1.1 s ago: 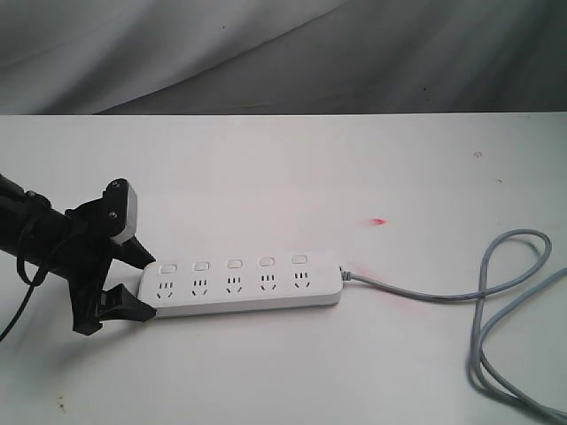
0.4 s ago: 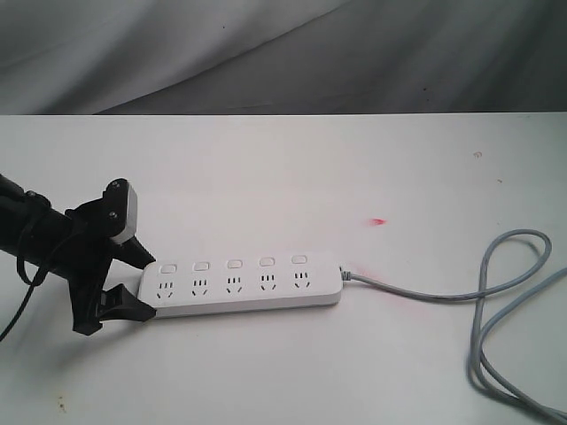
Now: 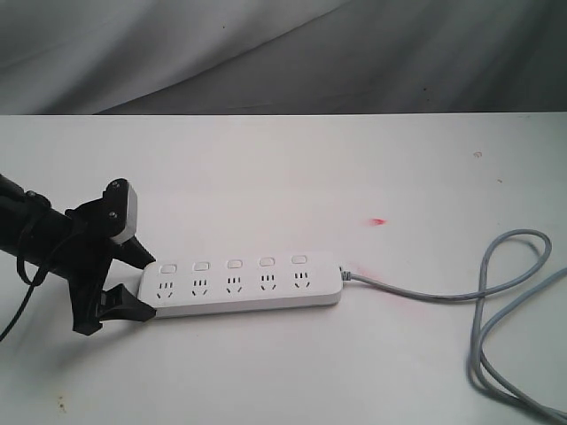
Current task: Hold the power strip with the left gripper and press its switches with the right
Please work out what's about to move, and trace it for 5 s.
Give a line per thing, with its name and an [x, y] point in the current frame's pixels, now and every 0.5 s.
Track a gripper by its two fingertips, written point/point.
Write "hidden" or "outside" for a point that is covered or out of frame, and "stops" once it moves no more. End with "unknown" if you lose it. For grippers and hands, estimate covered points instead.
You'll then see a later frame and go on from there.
robot's left gripper: [152, 266]/[152, 315] [152, 266]/[152, 315] [152, 266]/[152, 315] [153, 263]/[152, 321] [149, 221]/[155, 280] [134, 134]/[159, 183] [147, 157]/[151, 166] [149, 161]/[149, 161] [91, 126]/[91, 126] outside outside

